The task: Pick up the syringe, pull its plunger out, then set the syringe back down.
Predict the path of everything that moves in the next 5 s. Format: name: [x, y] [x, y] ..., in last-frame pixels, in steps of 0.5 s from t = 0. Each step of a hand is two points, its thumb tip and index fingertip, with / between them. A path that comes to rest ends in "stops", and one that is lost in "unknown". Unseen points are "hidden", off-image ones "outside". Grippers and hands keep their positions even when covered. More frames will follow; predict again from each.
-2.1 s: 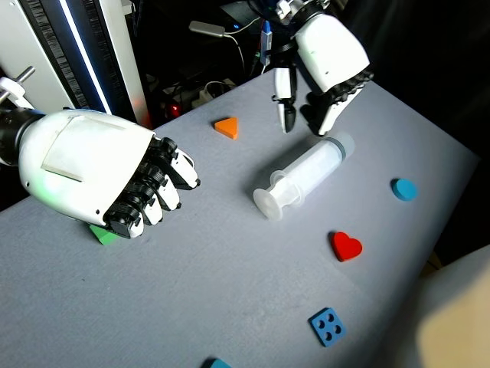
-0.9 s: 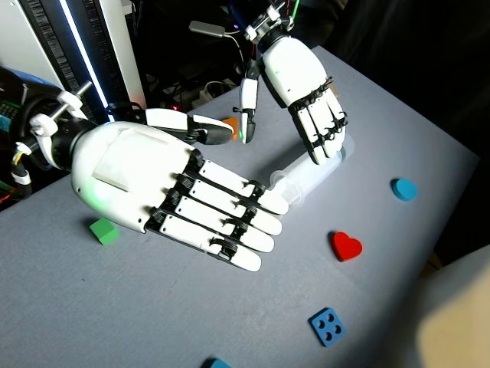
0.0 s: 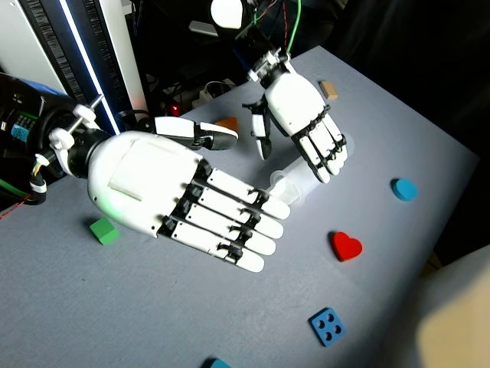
large translucent plastic syringe: [305, 176] [305, 176] [305, 176] [295, 176] [284, 176] [276, 177] [283, 177] [287, 174] stops
left robot hand: [237, 139]/[289, 212] [238, 136]/[291, 209] [237, 138]/[289, 209] [238, 136]/[290, 210] [240, 134]/[292, 210] [238, 130]/[292, 209] [214, 129]/[285, 205] [191, 157]/[267, 209] [203, 165]/[272, 221] [214, 173]/[277, 232] [222, 175]/[281, 234]
right robot hand: [265, 159]/[325, 182] [273, 171]/[329, 191] [274, 177]/[328, 198] [265, 177]/[314, 200] [252, 176]/[296, 201] [244, 176]/[280, 205] [256, 178]/[274, 215] [266, 177]/[281, 217] stops

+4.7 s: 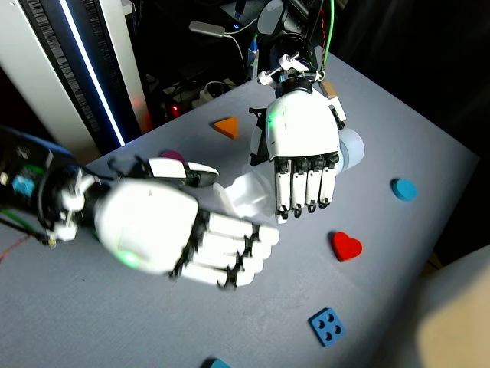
large translucent plastic syringe: [290, 175] [292, 174] [293, 174] [294, 174] [297, 174] stops
left robot hand: [218, 176]/[279, 237] [225, 174]/[283, 232] [232, 173]/[288, 227] [232, 171]/[288, 226] [230, 174]/[286, 228] [235, 174]/[290, 228] [237, 174]/[294, 227] [237, 173]/[296, 228] [240, 175]/[294, 226] [238, 178]/[288, 220] [234, 171]/[265, 207]
right robot hand: [269, 177]/[282, 220] [270, 177]/[284, 220] [272, 176]/[286, 219] [273, 177]/[288, 219] [277, 178]/[294, 219] [280, 178]/[298, 219] [280, 178]/[299, 219] [280, 178]/[299, 219] [280, 178]/[299, 219] [279, 178]/[298, 219] [276, 177]/[292, 218]

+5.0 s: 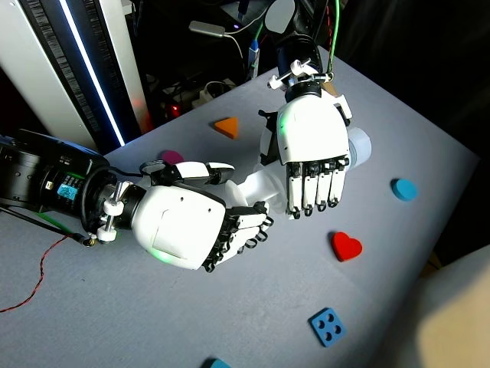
large translucent plastic syringe: [299, 172] [297, 172] [293, 174] [289, 176] [284, 181] [278, 186] [275, 190] stops
left robot hand: [234, 171]/[265, 207] [232, 171]/[265, 206] [224, 174]/[258, 207] [215, 178]/[251, 210] [203, 187]/[238, 220] [188, 199]/[220, 235] [180, 207]/[209, 244] [178, 210]/[207, 247] [176, 213]/[205, 250] [181, 200]/[222, 259] [191, 176]/[252, 271]
right robot hand: [276, 177]/[292, 218] [276, 177]/[292, 218] [275, 177]/[291, 219] [275, 177]/[292, 220] [277, 178]/[295, 220] [279, 178]/[298, 220] [282, 178]/[301, 220] [283, 177]/[303, 220] stops

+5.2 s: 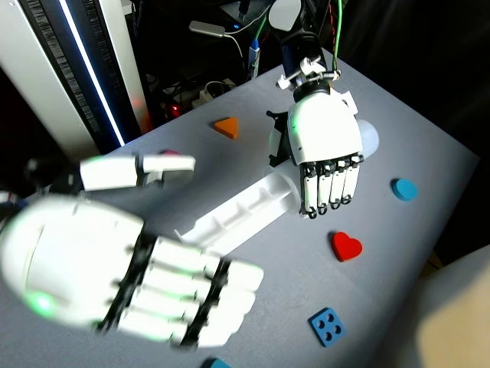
large translucent plastic syringe: [278, 192] [284, 197] [279, 198] [276, 197] [271, 197] [269, 198] [261, 205] [256, 210] stops
left robot hand: [194, 166]/[263, 276] [215, 118]/[289, 195] [232, 121]/[296, 189] [226, 120]/[289, 186] [221, 114]/[286, 175] [222, 114]/[290, 173] [220, 124]/[287, 182] [219, 124]/[287, 185] [219, 124]/[287, 185] [219, 124]/[287, 185] [219, 137]/[261, 192]
right robot hand: [286, 177]/[306, 217] [284, 185]/[306, 222] [277, 186]/[299, 220] [273, 186]/[294, 219] [270, 186]/[290, 219] [267, 186]/[289, 221] [254, 184]/[292, 232] [250, 184]/[305, 237] [269, 178]/[343, 221] [288, 173]/[380, 205] [287, 163]/[358, 186]

